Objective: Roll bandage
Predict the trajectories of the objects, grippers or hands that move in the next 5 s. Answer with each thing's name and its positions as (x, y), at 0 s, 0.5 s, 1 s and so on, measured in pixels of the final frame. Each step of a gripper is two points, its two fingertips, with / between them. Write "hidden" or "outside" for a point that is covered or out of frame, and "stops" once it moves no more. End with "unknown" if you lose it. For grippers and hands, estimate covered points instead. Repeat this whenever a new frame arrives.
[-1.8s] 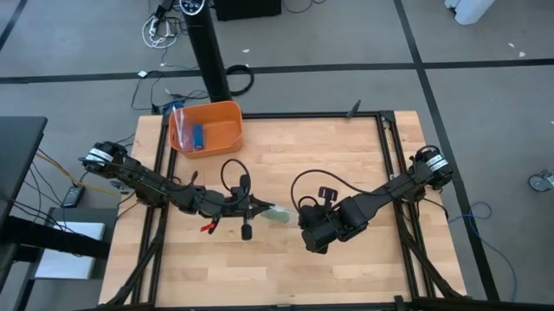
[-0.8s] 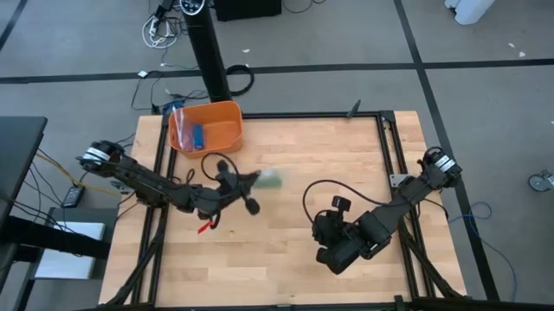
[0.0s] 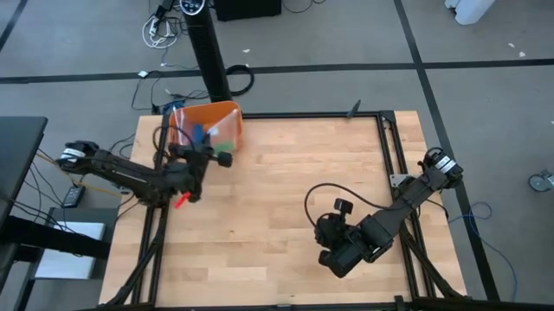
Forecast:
clear bag with green bandage: (223, 134) (208, 123) (206, 120) (217, 123) (219, 126) stops
robot's left gripper: (211, 132)/(211, 132) (193, 120)/(193, 120) (196, 117)/(196, 117) (209, 124)/(210, 124) (217, 127)/(225, 129) (215, 125)/(225, 128) (230, 120)/(239, 126) (227, 120)/(234, 127) (219, 117)/(227, 125) (214, 121)/(221, 128) (203, 113)/(208, 118)
robot's right gripper: (318, 231)/(321, 223) (318, 231)/(320, 223) (316, 229)/(318, 221) (314, 228)/(316, 220) (313, 231)/(315, 223) (314, 234)/(315, 226) (313, 235)/(314, 226) (310, 235)/(311, 227) (309, 235)/(310, 227) stops

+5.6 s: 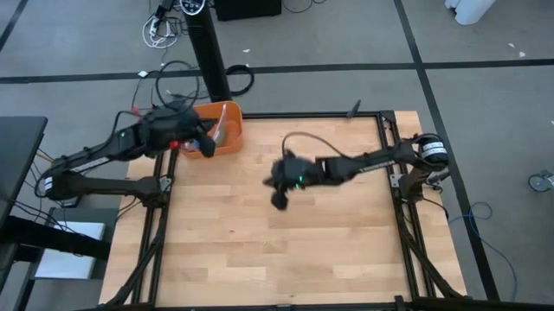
clear bag with green bandage: (218, 128) (218, 128) (218, 128) (218, 128) (220, 128) (236, 128) (262, 128) (275, 134) stops
clear bag with blue bandage: (189, 131) (189, 131) (189, 131) (189, 131) (190, 131) (206, 130) (232, 127) (245, 129) stops
orange plastic bin: (206, 129) (206, 129) (206, 129) (206, 129) (208, 129) (224, 129) (250, 129) (263, 132) (267, 135) stops
robot's left gripper: (218, 118)/(218, 119) (223, 136)/(223, 137) (226, 145)/(226, 146) (233, 139)/(237, 145) (239, 135)/(244, 143) (256, 144)/(256, 145) (280, 146)/(280, 146) (296, 151)/(297, 153) (293, 145)/(296, 152) (270, 171)/(270, 171) (241, 181)/(241, 181)
robot's right gripper: (265, 187)/(265, 186) (256, 159)/(258, 149) (256, 162)/(259, 151) (271, 180)/(273, 167) (282, 179)/(283, 165) (288, 176)/(290, 164) (295, 179)/(297, 166) (302, 184)/(303, 172) (312, 178)/(314, 168) (304, 191)/(304, 191) (319, 189)/(319, 189)

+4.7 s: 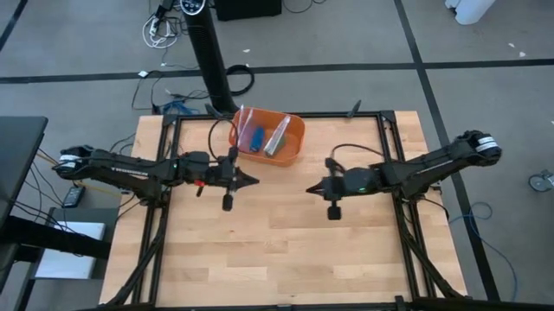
robot's left gripper: (260, 181)/(260, 182) (232, 183)/(232, 183) (224, 180)/(224, 180) (221, 175)/(221, 176) (217, 175)/(217, 176) (217, 175)/(217, 175) (217, 171)/(217, 172) (217, 167)/(217, 168) (216, 164)/(216, 165) stops
robot's right gripper: (305, 191)/(305, 191) (326, 187)/(326, 187) (338, 183)/(338, 183) (344, 182)/(344, 182) (347, 180)/(347, 180) (345, 184)/(345, 184) (344, 175)/(344, 175) (343, 173)/(343, 172) stops

